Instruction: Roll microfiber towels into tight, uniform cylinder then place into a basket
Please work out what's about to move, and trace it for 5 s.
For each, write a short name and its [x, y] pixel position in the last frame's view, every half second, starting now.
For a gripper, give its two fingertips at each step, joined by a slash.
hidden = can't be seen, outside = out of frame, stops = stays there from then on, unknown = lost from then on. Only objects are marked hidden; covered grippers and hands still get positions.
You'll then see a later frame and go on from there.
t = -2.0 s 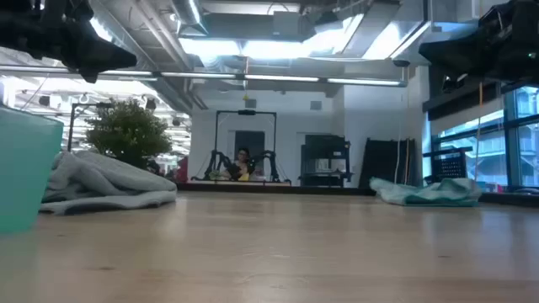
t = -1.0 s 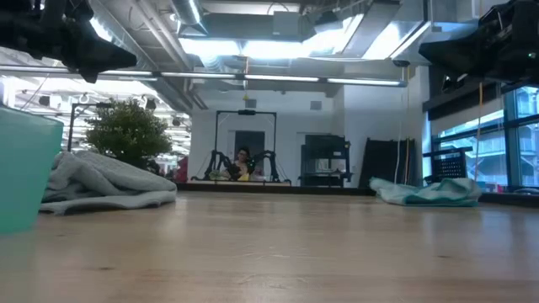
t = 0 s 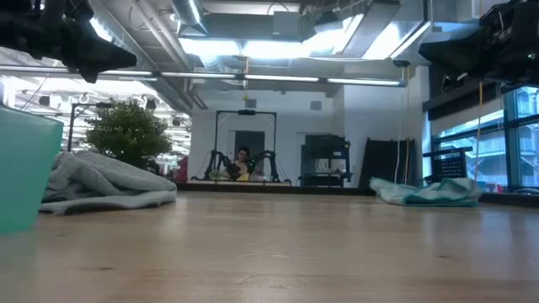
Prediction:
robot's left gripper: [137, 63]/[136, 60] [139, 54]/[138, 51] [143, 23]/[143, 22] [154, 65]/[154, 65] [105, 123]/[105, 123] [98, 135]/[105, 134] [91, 156]/[100, 157] [93, 181]/[101, 183] [85, 188]/[93, 190] [73, 196]/[79, 198] [94, 187]/[99, 188]

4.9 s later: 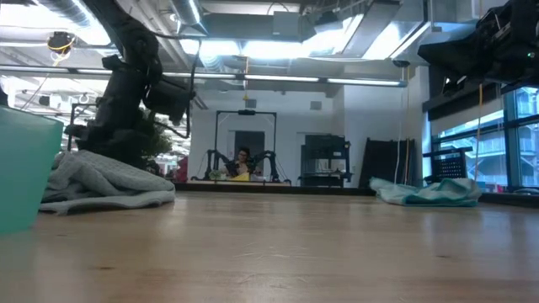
gray microfiber towel: [98, 184] [98, 184] [100, 184] [106, 183] [112, 181] [172, 159] [231, 136] stops
robot's left gripper: [92, 186]/[97, 188] [88, 193]/[94, 194] [87, 191]/[92, 193] [91, 199]/[93, 199] [159, 158]/[159, 158] [228, 68]/[228, 68] [241, 26]/[241, 26] [239, 19]/[239, 19] [236, 20]/[236, 20] [237, 15]/[237, 15] [234, 19]/[234, 19]
robot's right gripper: [419, 50]/[418, 51] [419, 50]/[418, 51] [419, 50]/[418, 51] [419, 50]/[418, 51] [420, 48]/[419, 49] [412, 27]/[411, 29] [351, 35]/[351, 36] [301, 39]/[301, 40] [267, 33]/[267, 38] [249, 31]/[247, 35] [244, 21]/[240, 25]

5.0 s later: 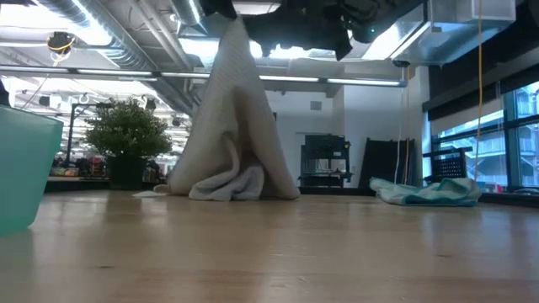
gray microfiber towel: [232, 133] [232, 135] [234, 135] [236, 135] [238, 133] [237, 123] [235, 116] [234, 117] [233, 117] [233, 115] [258, 120]
robot's left gripper: [234, 19]/[234, 19] [233, 22]/[233, 22] [236, 24]/[236, 24] [234, 30]/[234, 30] [230, 35]/[230, 35] [232, 5]/[232, 5] [227, 3]/[227, 3] [225, 2]/[225, 2] [224, 1]/[224, 1] [212, 14]/[212, 14] [211, 21]/[211, 21]
robot's right gripper: [244, 21]/[240, 25] [247, 24]/[242, 28] [249, 33]/[244, 37] [252, 35]/[247, 40] [257, 49]/[254, 52] [260, 61]/[258, 63] [264, 67]/[262, 69] [271, 74]/[269, 77] [282, 94]/[280, 96] [292, 82]/[292, 82] [306, 53]/[306, 53]

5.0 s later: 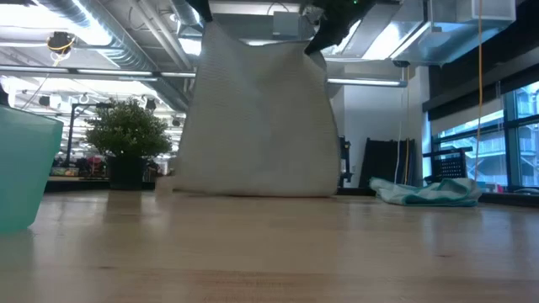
gray microfiber towel: [258, 120] [259, 117] [255, 117] [255, 127] [256, 151] [261, 165] [262, 175] [259, 179] [260, 187] [261, 195] [261, 199]
robot's left gripper: [211, 21]/[211, 21] [214, 19]/[214, 19] [194, 17]/[194, 17] [161, 52]/[161, 52] [152, 96]/[152, 96] [158, 129]/[158, 129] [165, 135]/[165, 135] [175, 136]/[176, 136] [184, 135]/[186, 136] [182, 167]/[185, 167] [166, 195]/[169, 195]
robot's right gripper: [306, 53]/[306, 53] [308, 53]/[308, 53] [321, 44]/[321, 44] [322, 42]/[322, 43] [346, 116]/[345, 116] [359, 142]/[359, 143] [331, 148]/[330, 148] [322, 157]/[322, 157] [320, 158]/[318, 158] [344, 145]/[341, 154] [363, 193]/[360, 199]

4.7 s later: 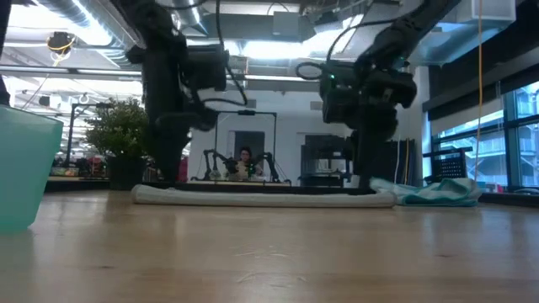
gray microfiber towel: [262, 199] [260, 199] [259, 199] [254, 200] [245, 200] [236, 201] stops
robot's left gripper: [171, 185]/[174, 186] [165, 198]/[167, 199] [154, 202]/[154, 201] [178, 172]/[180, 171] [165, 198]/[166, 198] [164, 201]/[165, 198] [167, 185]/[170, 184] [147, 200]/[149, 199] [174, 180]/[176, 177] [168, 201]/[169, 199] [176, 207]/[177, 204]
robot's right gripper: [362, 166]/[358, 175] [363, 198]/[360, 203] [346, 197]/[345, 200] [326, 161]/[324, 167] [346, 189]/[344, 194] [329, 192]/[329, 192] [326, 168]/[325, 173] [336, 193]/[335, 193] [324, 174]/[324, 175] [342, 191]/[341, 195] [323, 196]/[324, 199]

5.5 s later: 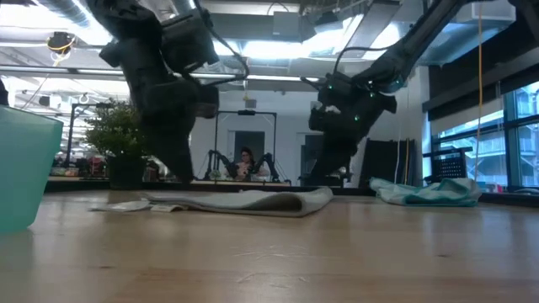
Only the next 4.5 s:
gray microfiber towel: [238, 202] [241, 202] [249, 203] [256, 202] [256, 202] [256, 202] [256, 202] [256, 202] [251, 202] [244, 199]
robot's left gripper: [187, 184]/[188, 181] [182, 204]/[183, 203] [188, 203]/[188, 201] [192, 200]/[193, 198] [189, 154]/[191, 151] [196, 101]/[197, 97] [187, 101]/[186, 98] stops
robot's right gripper: [313, 175]/[314, 178] [324, 188]/[323, 190] [323, 193]/[323, 195] [315, 192]/[315, 194] [335, 131]/[328, 137] [364, 139]/[346, 142] [350, 166]/[334, 169] [344, 193]/[329, 192] [345, 222]/[330, 219] [315, 200]/[314, 200]

